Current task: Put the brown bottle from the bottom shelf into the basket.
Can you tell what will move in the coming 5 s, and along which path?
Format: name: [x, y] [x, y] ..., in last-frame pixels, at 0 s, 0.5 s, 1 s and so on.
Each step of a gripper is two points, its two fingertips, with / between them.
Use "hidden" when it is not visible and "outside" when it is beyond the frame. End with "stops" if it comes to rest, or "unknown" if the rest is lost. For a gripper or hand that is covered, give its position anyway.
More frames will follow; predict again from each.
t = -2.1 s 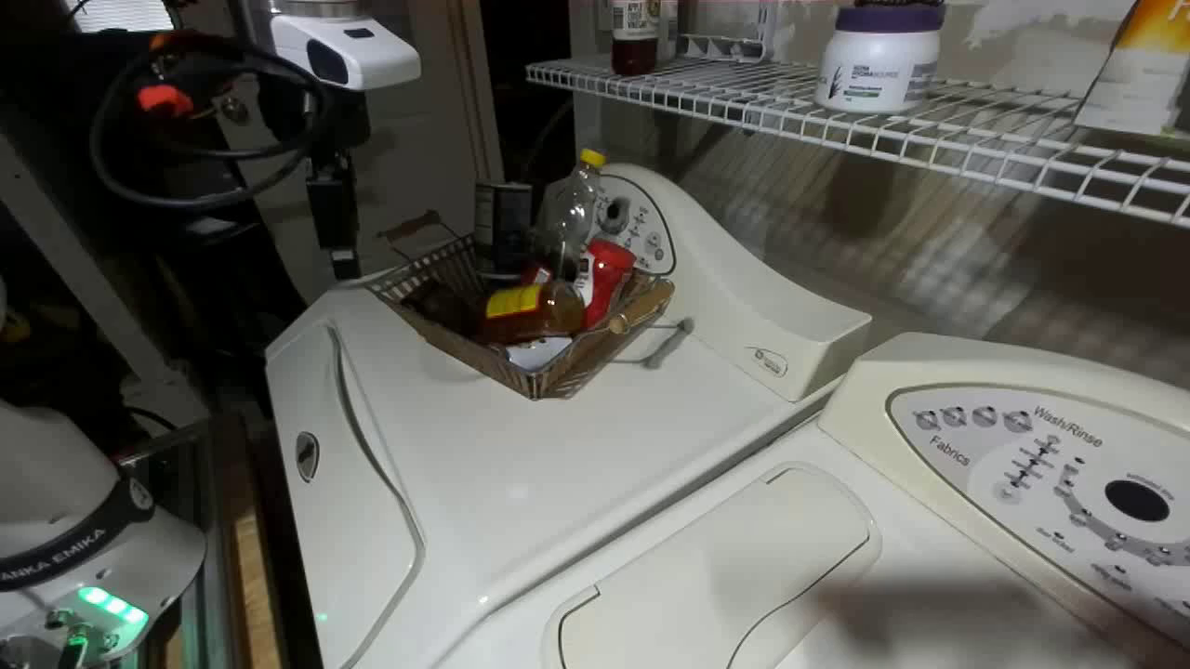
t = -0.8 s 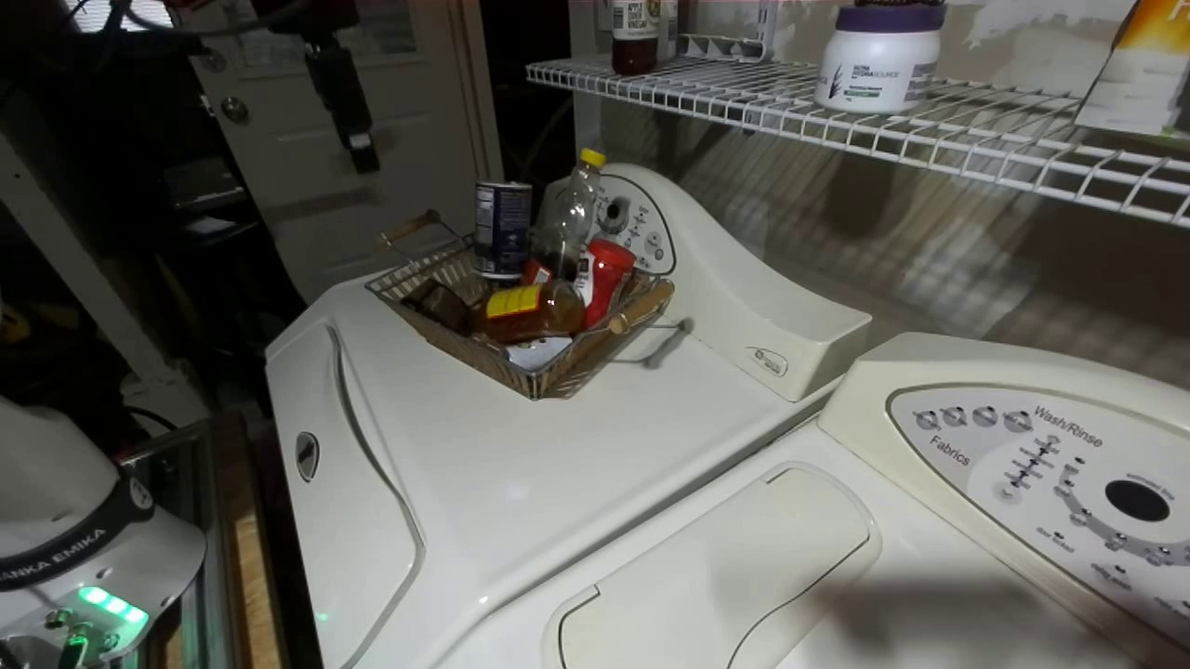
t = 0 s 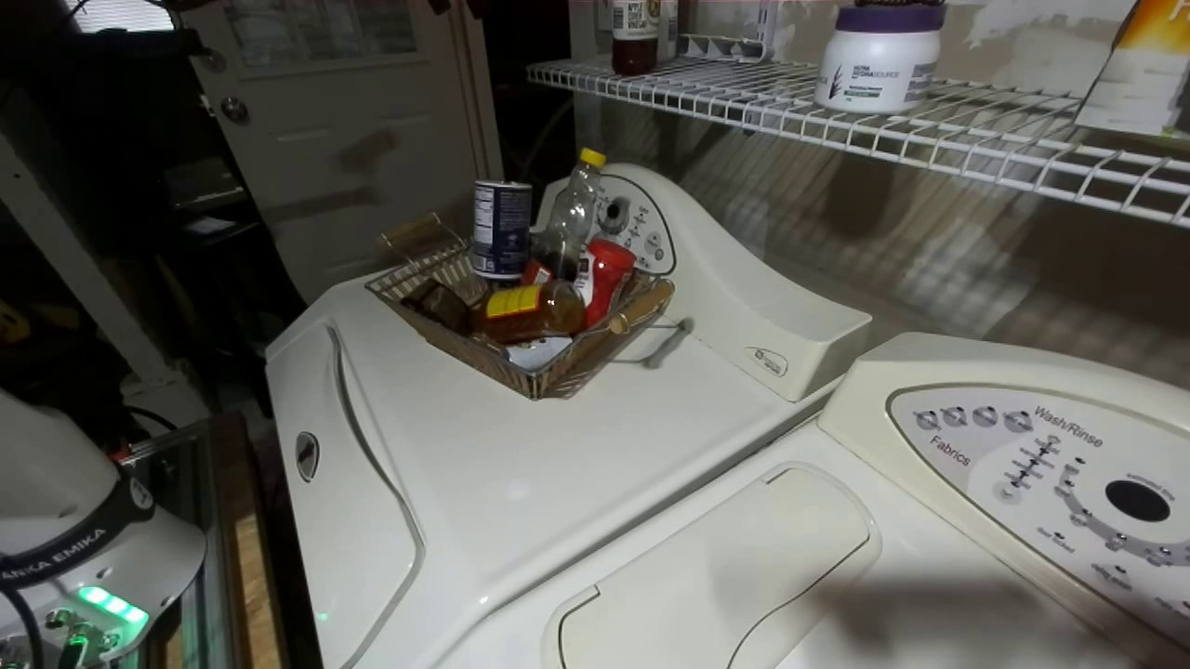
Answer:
gripper: [481, 13]/[445, 10] [492, 9]/[455, 6] outside outside outside outside outside outside outside stops

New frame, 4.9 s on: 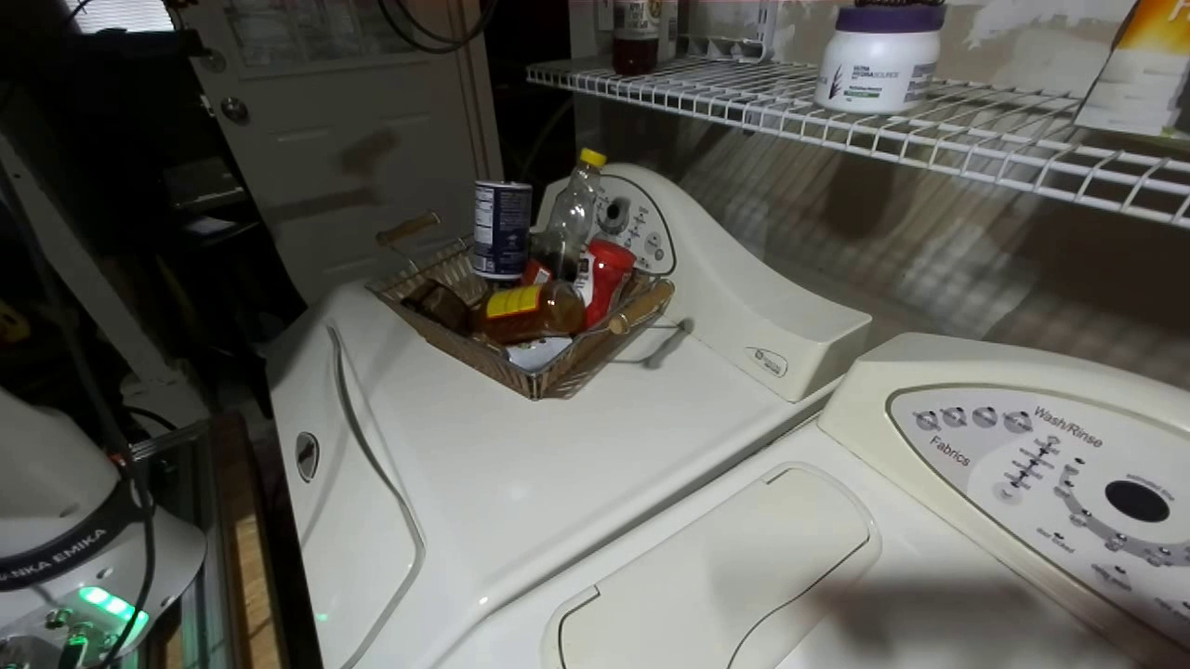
brown bottle with white cap: [636, 9] [634, 8] [630, 7] [614, 2] [579, 1] [532, 24] [502, 85] [497, 138] [519, 162] [539, 198] [553, 234]
gripper: outside outside outside outside outside outside [536, 72]/[514, 69] [530, 133]/[514, 124] [553, 161]/[544, 145] [572, 198]/[571, 179] [584, 233]/[589, 212]

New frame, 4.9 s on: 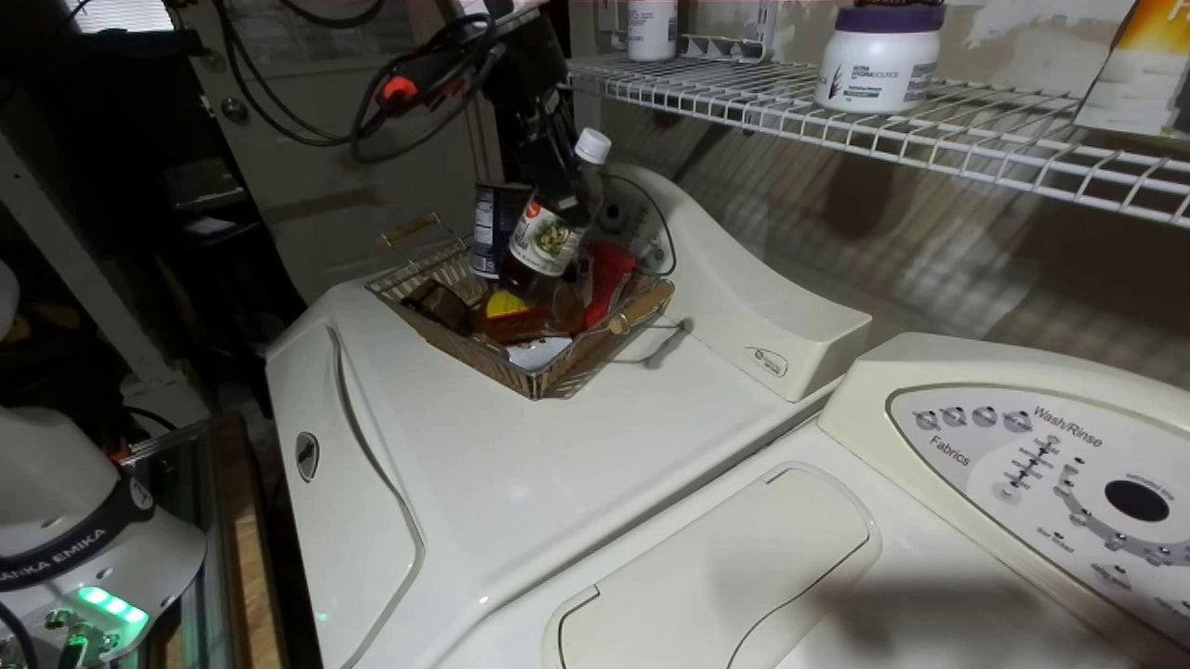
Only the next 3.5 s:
brown bottle with white cap: [552, 225] [554, 259] [554, 272] [550, 284] [545, 297] [561, 317] stops
gripper: [583, 223]/[586, 203] [581, 259]/[588, 238] [582, 269]/[589, 247] [573, 281]/[580, 260] [569, 284]/[577, 259] [563, 263]/[574, 231] [522, 226]/[535, 199] [454, 203]/[471, 182]

